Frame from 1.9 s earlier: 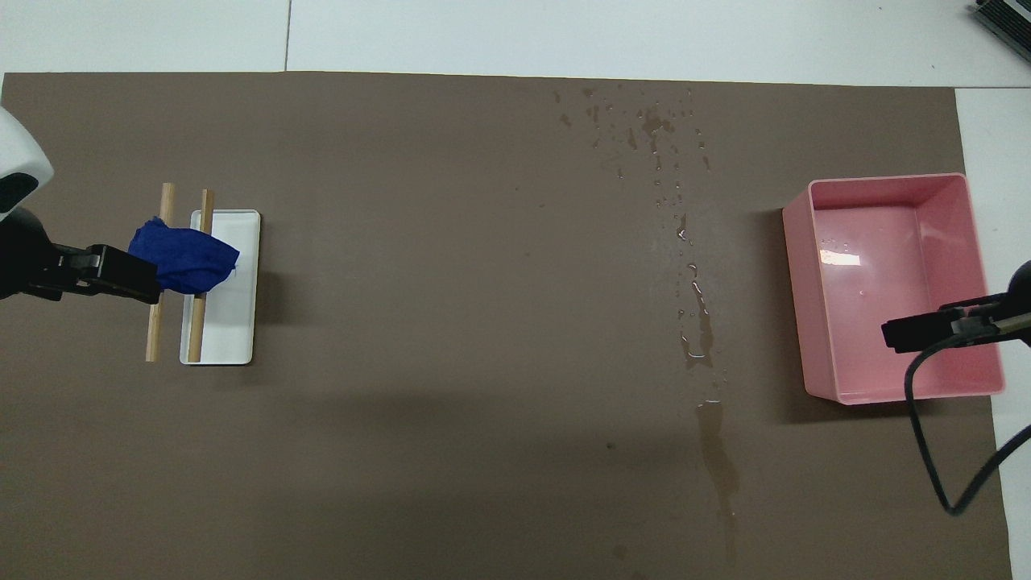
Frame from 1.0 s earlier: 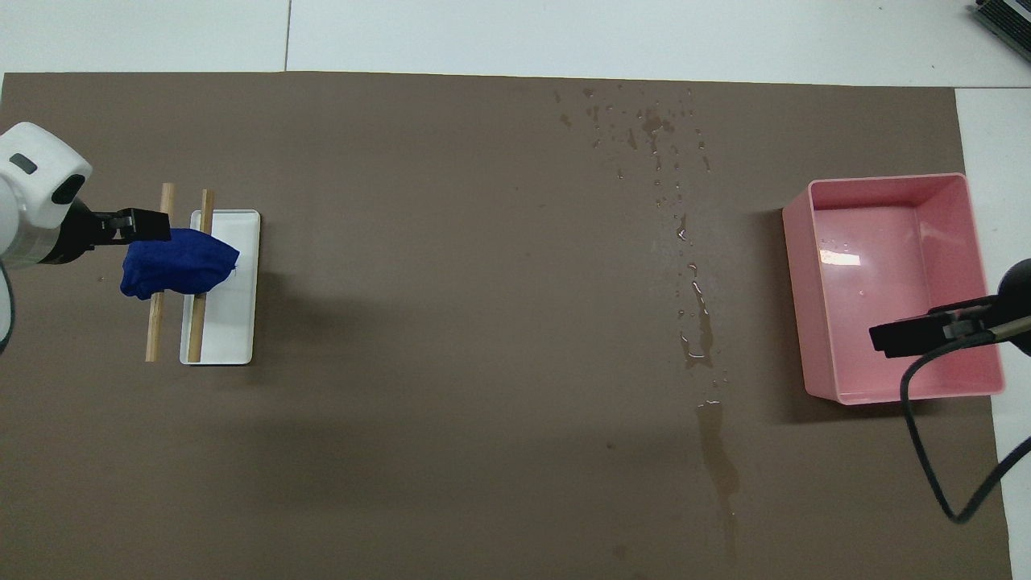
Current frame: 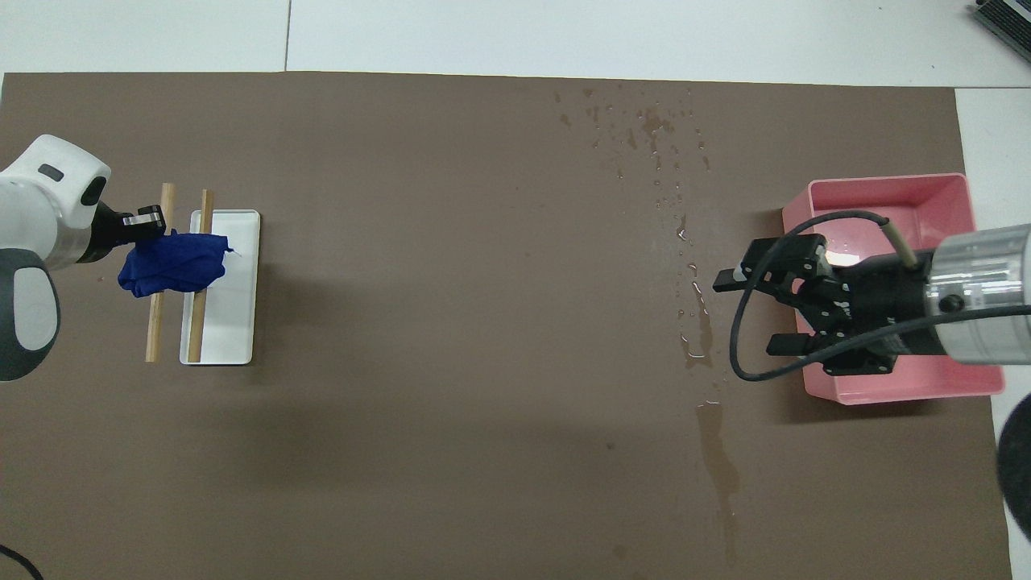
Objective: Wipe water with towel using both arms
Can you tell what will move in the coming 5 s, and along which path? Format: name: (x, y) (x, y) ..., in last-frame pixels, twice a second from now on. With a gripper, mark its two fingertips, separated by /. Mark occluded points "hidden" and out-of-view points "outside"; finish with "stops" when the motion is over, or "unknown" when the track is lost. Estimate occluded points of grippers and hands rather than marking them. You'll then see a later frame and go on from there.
blue towel: (174, 263) (193, 260) (232, 253) (329, 249) (438, 293) (487, 340) (491, 342) (486, 343) (525, 372) (645, 409) (733, 428)
robot's left gripper: (151, 229)/(137, 232) (136, 237)/(128, 242) (198, 227)/(194, 236) (283, 220)/(283, 231) (419, 273)/(418, 284) (477, 321)/(476, 332) (483, 331)/(482, 342) (476, 321)/(473, 341) (428, 243)/(407, 328) (314, 214)/(251, 265) (220, 270)/(132, 268)
robot's right gripper: (766, 343)/(716, 284) (659, 370)/(617, 303) (582, 363)/(557, 285) (543, 355)/(524, 277) (504, 348)/(494, 269) (488, 359)/(475, 284) (479, 336)/(472, 304) (476, 325)/(474, 318) (502, 359)/(498, 353) (641, 411)/(634, 411) (763, 431)/(756, 433)

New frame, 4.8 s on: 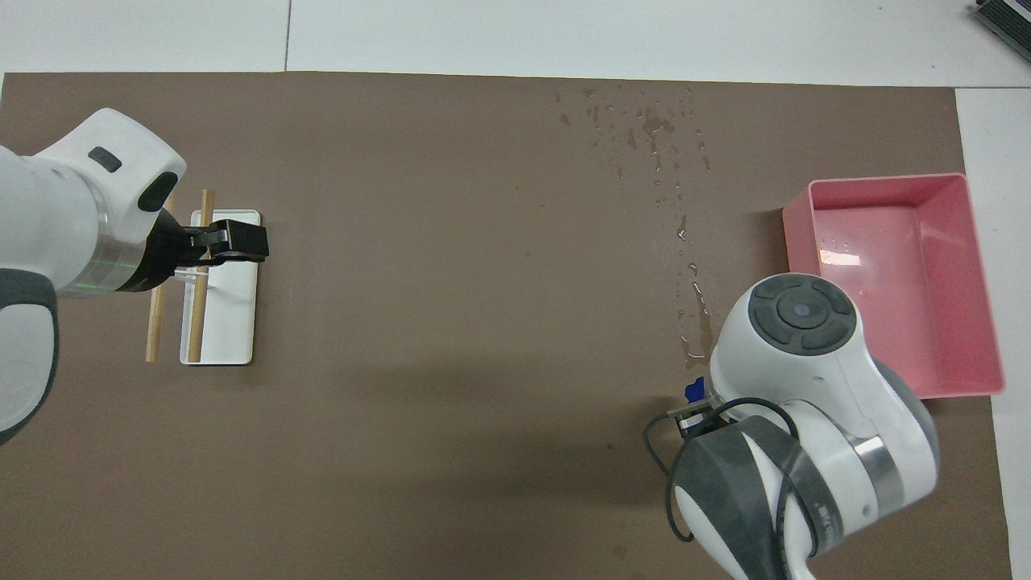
blue towel: (722, 419) (748, 442) (748, 453) (733, 445) (720, 417) (708, 373) (704, 321) (697, 276) (691, 271) (696, 321) (719, 378)
robot's left gripper: (254, 248)/(172, 264) (159, 271)/(68, 269) (157, 290)/(66, 288) (143, 294)/(51, 294) (150, 295)/(59, 295) (150, 296)/(59, 295) (153, 296)/(62, 295) (146, 296)/(55, 295) stops
robot's right gripper: (721, 428)/(715, 430) (793, 447)/(787, 449) (748, 462)/(742, 462) (729, 446)/(723, 446) (703, 400)/(698, 400) (698, 347)/(693, 347) (702, 293)/(697, 294) (692, 246)/(687, 246) (680, 247)/(675, 248) (670, 314)/(665, 313) (699, 387)/(694, 387)

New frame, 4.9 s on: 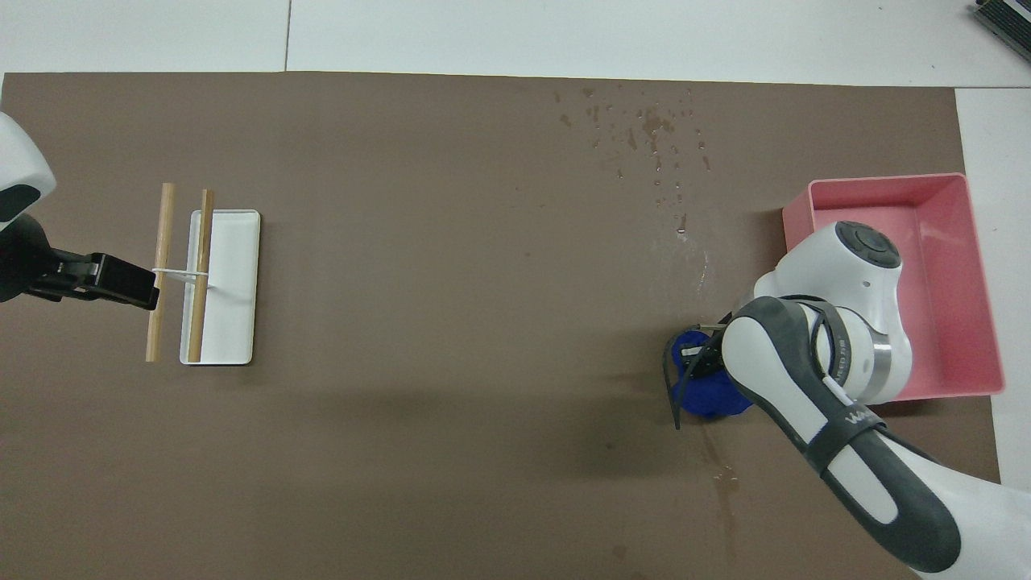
blue towel: (714, 375) (758, 394) (757, 409) (867, 415) (965, 366) (960, 310) (890, 315) (868, 321) stops
robot's right gripper: (691, 380)/(686, 380) (751, 405)/(746, 405) (754, 408)/(747, 407) (868, 419)/(861, 419) (1004, 357)/(996, 359) (966, 295)/(959, 297) (995, 274)/(945, 295) outside/(1007, 289) (988, 311)/(900, 315) (910, 288)/(831, 294) (913, 290)/(831, 299)

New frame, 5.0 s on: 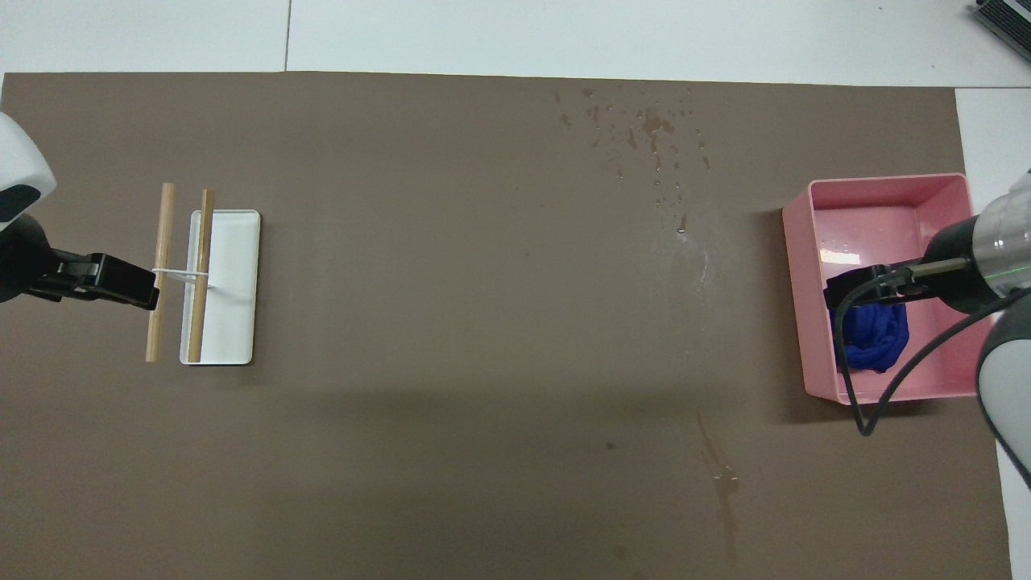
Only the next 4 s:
robot's right gripper: (913, 289)/(832, 298) (926, 268)/(843, 276) (915, 255)/(832, 260) (912, 279)/(831, 283) (923, 286)/(841, 289) (909, 312)/(825, 313) (905, 298)/(822, 299) stops

